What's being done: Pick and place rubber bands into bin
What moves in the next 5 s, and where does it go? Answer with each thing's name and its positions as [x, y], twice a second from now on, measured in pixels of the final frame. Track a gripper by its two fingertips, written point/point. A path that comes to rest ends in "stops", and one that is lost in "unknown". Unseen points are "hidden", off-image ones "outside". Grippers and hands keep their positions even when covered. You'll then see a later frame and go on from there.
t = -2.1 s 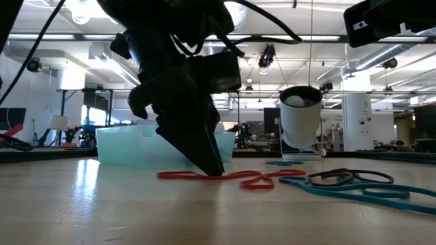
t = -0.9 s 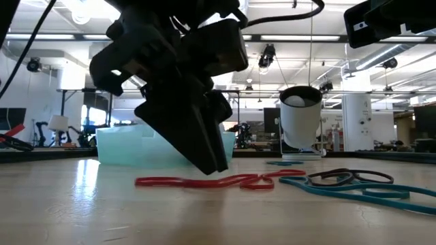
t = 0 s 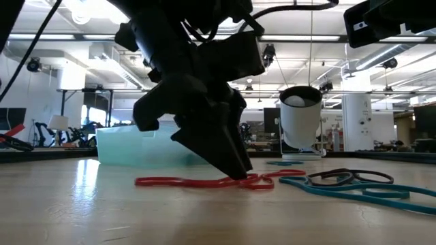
red rubber band: [196, 181] [196, 181] [196, 181] [196, 180] [208, 163] [229, 131] [220, 93] [200, 89] [187, 117] hidden hidden
robot's left gripper: [246, 171]/[241, 178] [245, 179]/[243, 182] [236, 195]/[236, 195] [238, 173]/[238, 173] [245, 123]/[245, 123] [241, 82]/[241, 82] [219, 34]/[219, 34] [197, 37]/[197, 37] [184, 81]/[184, 81] [185, 89]/[186, 92] [195, 71]/[194, 72]
robot's right gripper: [379, 15]/[366, 21] [380, 16]/[367, 22] [380, 16]/[367, 22] [380, 17]/[367, 22] [381, 19]/[368, 25] [381, 20]/[368, 26] [381, 20]/[368, 26] [381, 22]/[368, 27] [381, 22]/[368, 28] [381, 22]/[368, 28] [376, 36]/[363, 40]

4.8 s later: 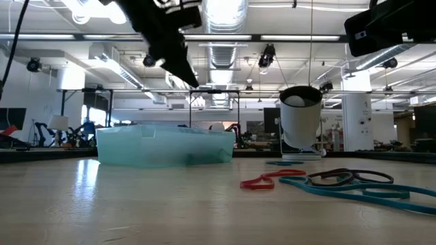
teal rubber band: [285, 163] [285, 163] [285, 163] [285, 163] [285, 163] [285, 163] [285, 163] [285, 163] [284, 157] [276, 137] [267, 114]
robot's left gripper: [194, 82]/[195, 84] [187, 49]/[181, 48] [158, 51]/[148, 49] [150, 54]/[140, 52] [149, 53]/[140, 51] [152, 49]/[142, 47] stops
robot's right gripper: [381, 27]/[368, 33] [312, 71]/[308, 71] [277, 123]/[277, 122] [274, 141]/[273, 141] [278, 154]/[278, 153] [283, 162]/[281, 161] [283, 169]/[282, 169] [288, 175]/[288, 175] [289, 162]/[289, 162] [275, 119]/[275, 119] [264, 95]/[264, 95]

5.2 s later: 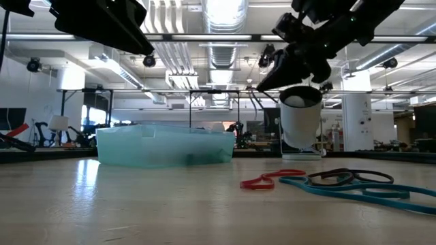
teal rubber band: [263, 105] [238, 79] [206, 101] [187, 116] hidden hidden hidden hidden hidden hidden hidden
robot's left gripper: [152, 50]/[142, 48] [152, 50]/[142, 48] [151, 51]/[141, 49] [150, 54]/[140, 53] [151, 53]/[141, 51] [153, 50]/[143, 48] [159, 44]/[150, 42] stops
robot's right gripper: [259, 91]/[259, 91] [235, 63]/[235, 63] [211, 92]/[211, 92] [193, 116]/[193, 116] [192, 112]/[194, 111] [217, 109]/[215, 110] [287, 106]/[278, 109] [338, 140]/[327, 142] [342, 147]/[331, 149] [342, 174]/[333, 173] [352, 171]/[342, 172]

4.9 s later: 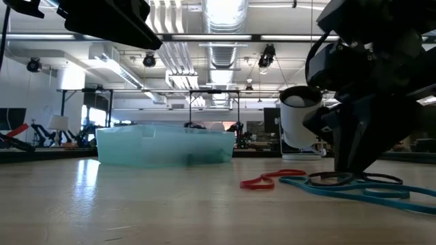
teal rubber band: [373, 187] [373, 187] [373, 187] [375, 188] [377, 188] [346, 80] [358, 159] [341, 150] [346, 160] [352, 170] [356, 178]
black rubber band: [354, 178] [354, 178] [355, 179] [354, 180] [356, 179] [334, 102] [344, 167] [332, 158] [338, 164] [344, 171] [349, 176]
robot's right gripper: [350, 171]/[341, 172] [353, 170]/[341, 172] [362, 169]/[345, 174] [363, 186]/[348, 187] [359, 176]/[358, 176] [336, 62]/[336, 62] [338, 135]/[338, 135] [328, 127]/[328, 127] [325, 123]/[325, 123] [332, 126]/[328, 127] [348, 139]/[337, 142]

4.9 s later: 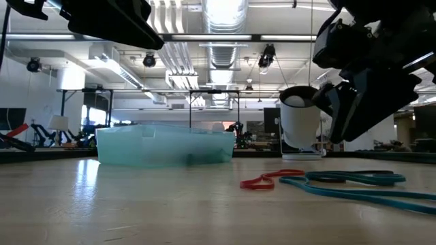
teal rubber band: [356, 178] [356, 178] [356, 178] [356, 178] [356, 179] [356, 180] [315, 145] [275, 109] [235, 91] [194, 85] hidden
robot's right gripper: [345, 138]/[335, 141] [358, 185]/[343, 183] [345, 154]/[334, 154] [396, 175]/[377, 177] [407, 173]/[384, 176] [395, 196]/[381, 195] [376, 162]/[376, 162] [302, 76]/[302, 76] [223, 56]/[223, 56] [199, 60]/[199, 60] [186, 105]/[187, 106]

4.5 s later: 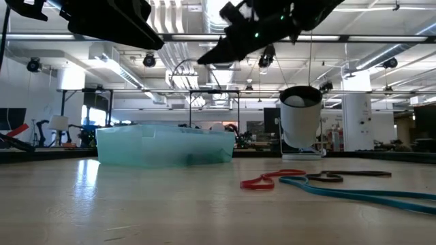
red rubber band: [270, 179] [270, 179] [270, 179] [270, 179] [270, 179] [270, 179] [270, 179] [269, 179] [266, 178] [258, 177] [251, 176]
robot's left gripper: [162, 46]/[154, 44] [162, 46]/[153, 45] [167, 43]/[158, 42] [225, 58]/[217, 61] [247, 131]/[235, 136] [252, 170]/[240, 175] [250, 193]/[237, 199] [244, 200]/[240, 202] [231, 192]/[231, 192] [243, 133]/[243, 133] [236, 167]/[236, 168]
robot's right gripper: [199, 60]/[199, 60] [186, 105]/[187, 106] [245, 83]/[239, 90] [364, 44]/[342, 57] [424, 16]/[393, 32] [423, 23]/[393, 37] [422, 24]/[393, 37] [422, 27]/[394, 39] [422, 33]/[396, 43] stops

